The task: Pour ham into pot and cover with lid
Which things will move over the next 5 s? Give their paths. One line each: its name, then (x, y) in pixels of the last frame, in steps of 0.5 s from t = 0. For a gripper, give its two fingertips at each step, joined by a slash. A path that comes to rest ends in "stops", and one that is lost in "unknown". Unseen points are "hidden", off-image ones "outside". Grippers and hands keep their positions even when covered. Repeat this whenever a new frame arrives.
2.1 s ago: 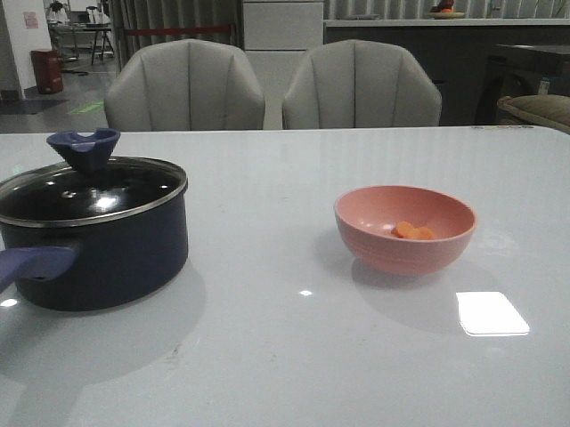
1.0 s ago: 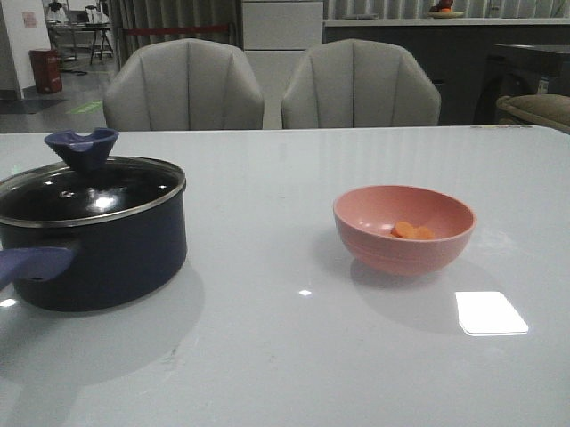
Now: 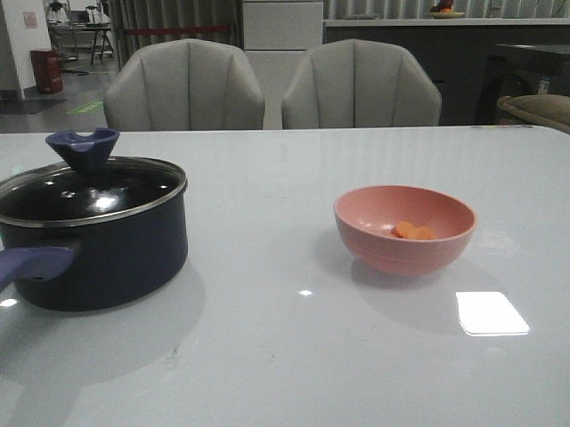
glass lid with blue knob: (91, 184) (91, 184) (91, 184) (91, 184) (91, 184) (91, 183) (91, 179) (44, 152) (2, 129) hidden hidden
robot's left gripper: outside outside (83, 126)/(150, 112) (124, 180)/(188, 170) (129, 199)/(194, 190) (129, 212)/(193, 204) (136, 213)/(188, 206) (112, 153)/(165, 149) outside outside outside

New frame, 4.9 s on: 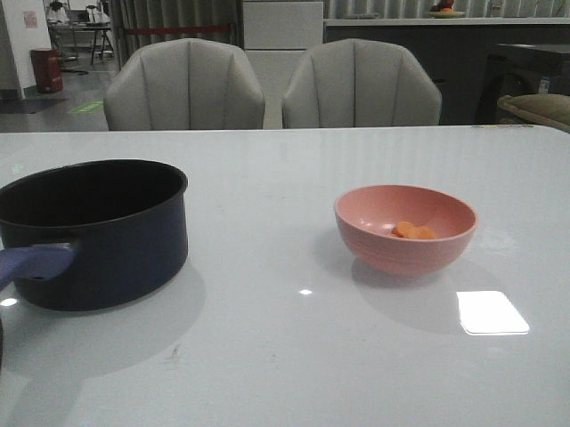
robot's right gripper: outside outside outside outside outside outside outside outside outside (500, 110)/(560, 117) (451, 190)/(487, 194)

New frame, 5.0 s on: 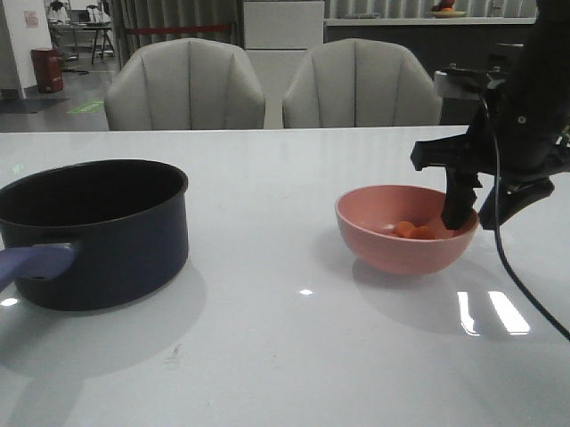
pink bowl: (406, 229) (383, 193) (305, 134) (174, 112) (91, 104) (74, 86) (72, 88) (99, 85) (170, 93) (336, 152) (379, 224)
orange ham slices: (412, 236) (385, 203) (307, 152) (187, 151) (112, 161) (100, 182) hidden hidden hidden hidden hidden
robot's right gripper: (452, 187)/(489, 191) (446, 187)/(464, 189) (341, 63)/(358, 64) outside (110, 20)/(125, 4) outside outside outside (210, 19)/(227, 18) (388, 90)/(404, 88) (408, 192)/(425, 193)

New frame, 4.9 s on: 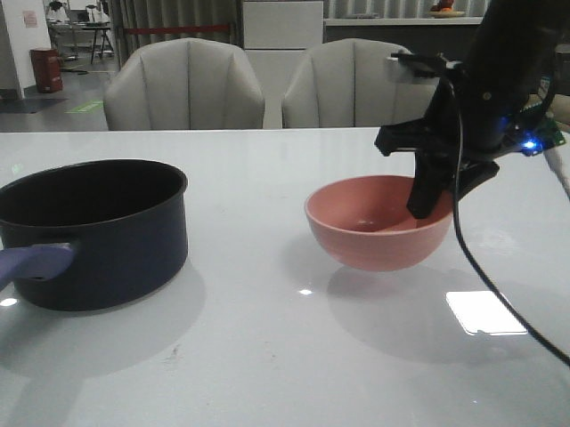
pink bowl: (379, 222) (376, 231) (374, 239) stops
robot's right gripper: (413, 177)/(429, 178) (395, 186)/(431, 188) (456, 44)/(500, 46) outside outside stops

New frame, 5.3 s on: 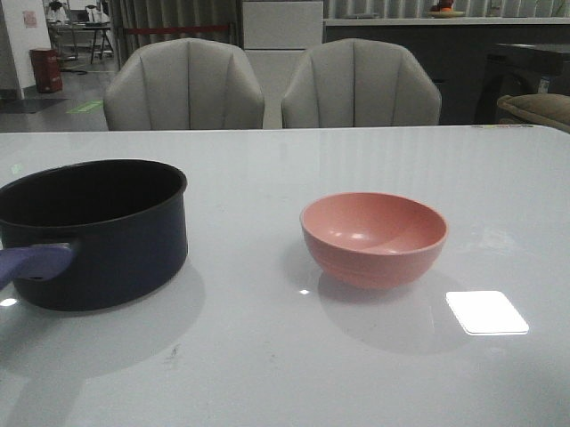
glass lid with blue knob: hidden hidden hidden hidden (0, 116) (31, 134) (80, 162) (88, 178) (88, 180) (84, 179) (83, 180)
robot's left gripper: outside outside outside outside outside (87, 140)/(137, 136) (128, 182)/(177, 181) (137, 203)/(185, 202) (125, 205)/(184, 206) (119, 201)/(178, 204) (116, 186)/(176, 188)

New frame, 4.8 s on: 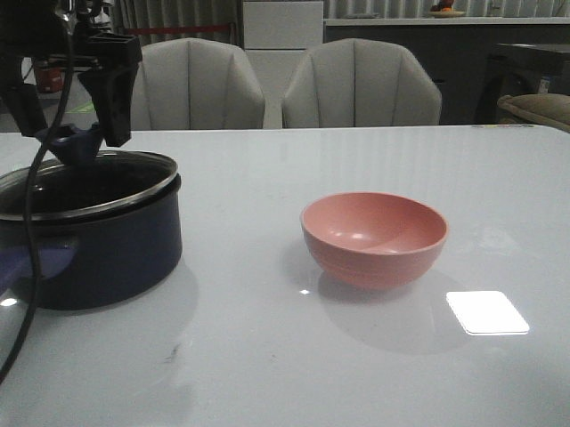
robot's left gripper: (111, 186)/(171, 189) (127, 165)/(188, 162) outside outside stops

